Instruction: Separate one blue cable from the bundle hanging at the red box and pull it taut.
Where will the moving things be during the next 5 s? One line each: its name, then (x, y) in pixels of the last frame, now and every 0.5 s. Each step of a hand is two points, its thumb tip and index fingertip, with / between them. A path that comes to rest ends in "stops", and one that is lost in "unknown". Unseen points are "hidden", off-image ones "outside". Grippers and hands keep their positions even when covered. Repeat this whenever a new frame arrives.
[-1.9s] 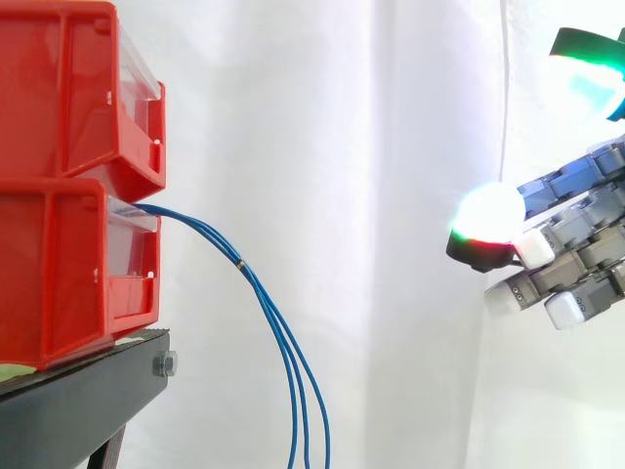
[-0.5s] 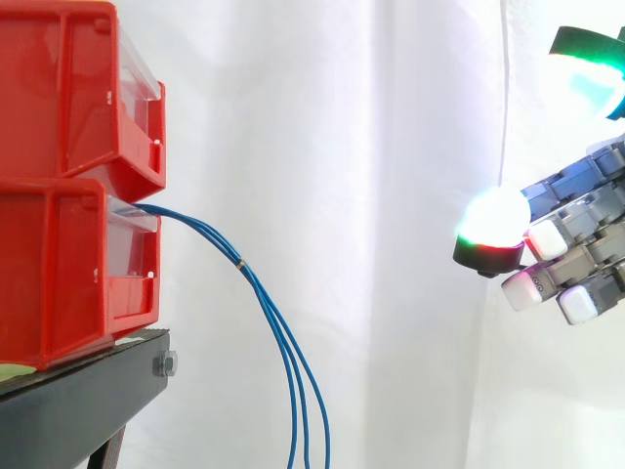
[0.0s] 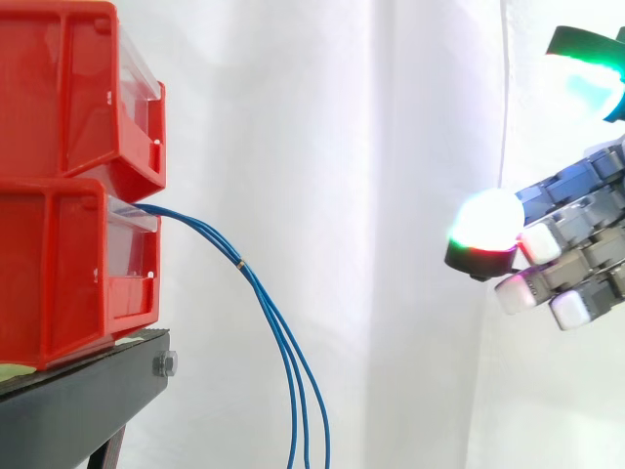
blue cable: (274, 309) (274, 309) (275, 309) (275, 310) (279, 308) (286, 305) (298, 298) (320, 286) (364, 249) (373, 246) (372, 245)
blue cable: (264, 304) (264, 304) (264, 304) (264, 304) (264, 304) (273, 301) (291, 294) (316, 280) (362, 254) (371, 250) (369, 245)
blue cable: (269, 307) (269, 307) (269, 307) (269, 307) (273, 306) (280, 303) (294, 296) (317, 281) (364, 251) (373, 249) (371, 244)
five-fingered robot hand: (558, 96)/(490, 204) (458, 138)/(391, 233) (379, 198)/(305, 292) (300, 259)/(220, 351) (286, 217)/(203, 310) (287, 219)/(227, 293) (290, 228)/(254, 282) (298, 216)/(271, 255) (309, 189)/(291, 209) (331, 197)/(304, 203) (319, 185)/(307, 202)

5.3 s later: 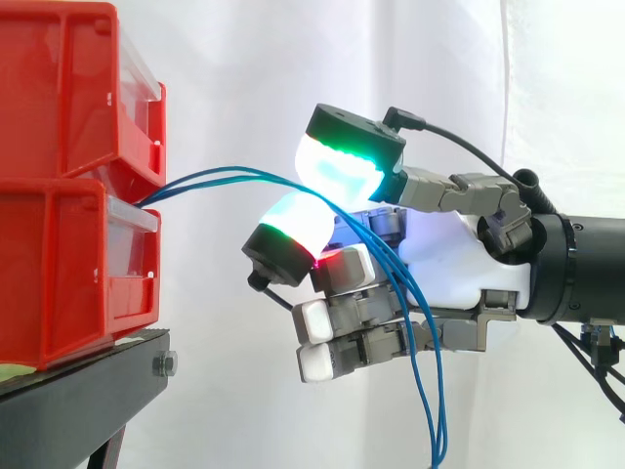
blue cable: (371, 244) (372, 242) (372, 240) (377, 236) (373, 232) (373, 227) (373, 224) (370, 223) (373, 221) (368, 222) (366, 223)
blue cable: (368, 241) (370, 239) (373, 240) (380, 239) (378, 234) (379, 229) (380, 227) (376, 227) (381, 227) (326, 253) (293, 269)
blue cable: (370, 241) (371, 239) (372, 238) (379, 236) (376, 228) (377, 224) (378, 222) (374, 222) (377, 220) (374, 221) (373, 223)
five-fingered robot hand: (311, 177)/(309, 201) (345, 183)/(310, 201) (320, 180)/(309, 199) (337, 192)/(312, 190) (318, 164)/(312, 189) (327, 157)/(313, 185) (328, 151)/(314, 183) (331, 163)/(315, 183) (333, 161)/(315, 180) (329, 162)/(313, 181) (319, 163)/(312, 184)

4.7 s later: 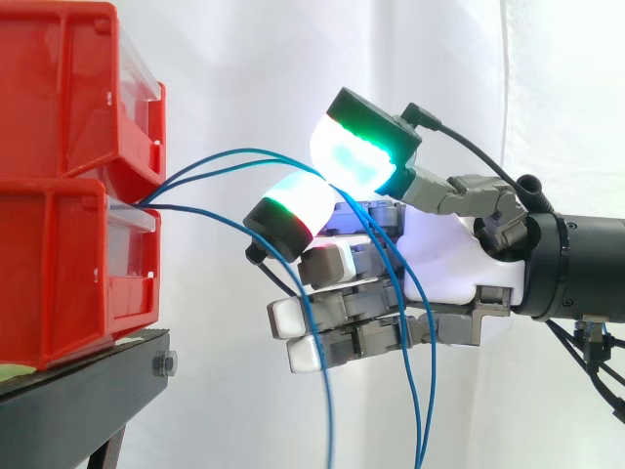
blue cable: (364, 223) (368, 224) (367, 226) (365, 228) (360, 230) (363, 230) (367, 229) (372, 229) stops
blue cable: (371, 222) (374, 223) (376, 228) (374, 231) (366, 234) (367, 234) (372, 232) (377, 233) stops
five-fingered robot hand: (325, 163)/(311, 183) (315, 162)/(313, 185) (319, 155)/(313, 187) (327, 165)/(311, 190) (329, 175)/(311, 191) (326, 174)/(314, 193) (323, 166)/(314, 191) (325, 158)/(316, 191) (326, 150)/(318, 190) (323, 158)/(317, 191) (321, 162)/(316, 191)

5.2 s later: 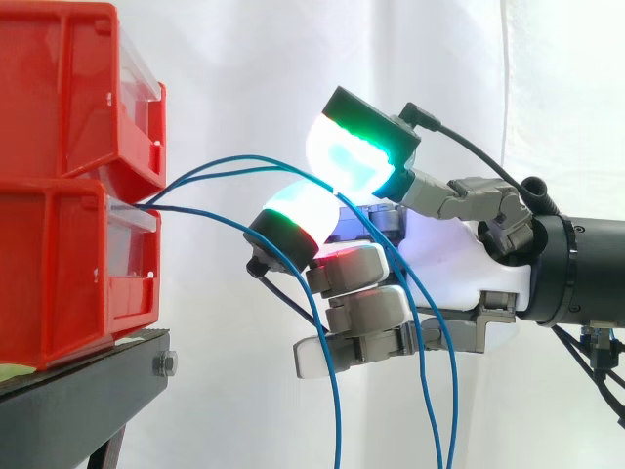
blue cable: (374, 230) (379, 232) (370, 230) (353, 230) (332, 235) (338, 240) (346, 244) (370, 246) (362, 237) (367, 243) (353, 247)
blue cable: (381, 235) (395, 229) (386, 227) (367, 234) (347, 245) (351, 250) (358, 252) (376, 248) (365, 239) (369, 243) (350, 243)
five-fingered robot hand: (321, 161)/(315, 191) (321, 160)/(310, 191) (321, 160)/(308, 191) (320, 160)/(299, 191) (319, 164)/(288, 198) (313, 183)/(288, 199) (321, 167)/(290, 203) (321, 168)/(291, 205) (321, 169)/(291, 206) (311, 181)/(291, 206) (311, 163)/(292, 207)

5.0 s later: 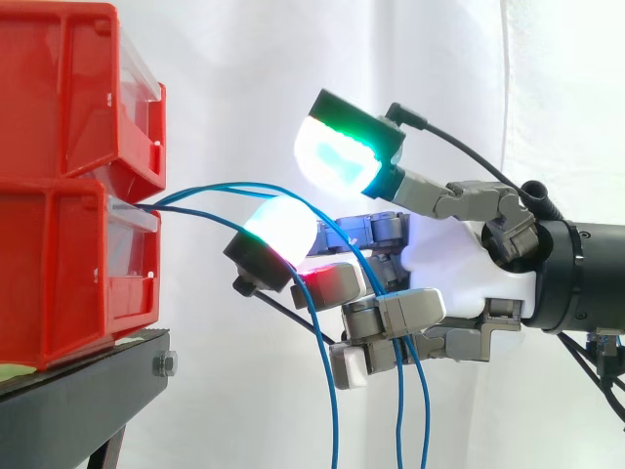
blue cable: (353, 247) (355, 245) (357, 243) (360, 242) (362, 242) (365, 240) (365, 240) (363, 242) (358, 243) (350, 245) (333, 268)
blue cable: (350, 243) (352, 241) (353, 239) (355, 237) (357, 234) (363, 236) (364, 240) (361, 240) (336, 257) (298, 280) (298, 280)
five-fingered robot hand: (311, 163)/(292, 207) (308, 171)/(298, 205) (305, 180)/(304, 203) (308, 171)/(307, 203) (311, 163)/(311, 203) (314, 172)/(315, 205) (324, 144)/(316, 205) (325, 176)/(317, 208) (330, 184)/(313, 211) (319, 157)/(307, 215) (314, 195)/(299, 255)

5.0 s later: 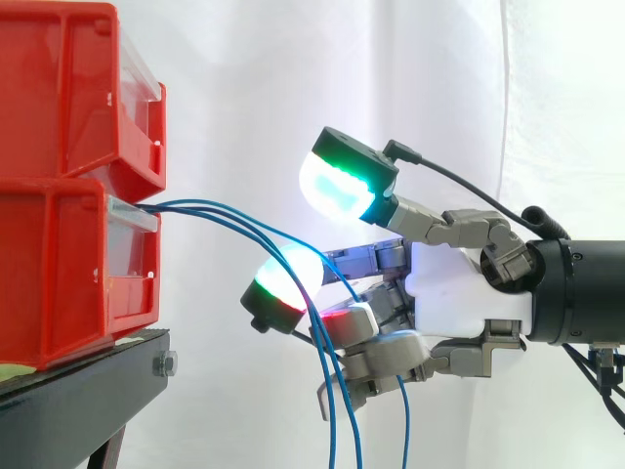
blue cable: (333, 268) (358, 262) (376, 252) (392, 236) (390, 231) (388, 227) (383, 226) (379, 229) (383, 229) (387, 228) (388, 227)
five-fingered robot hand: (314, 195)/(299, 255) (319, 206)/(304, 272) (335, 192)/(325, 262) (342, 150)/(332, 220) (340, 155)/(334, 212) (339, 159)/(337, 204) (332, 177)/(333, 203) (334, 191)/(335, 207) (334, 188)/(337, 208) (333, 177)/(338, 207) (333, 176)/(338, 208)

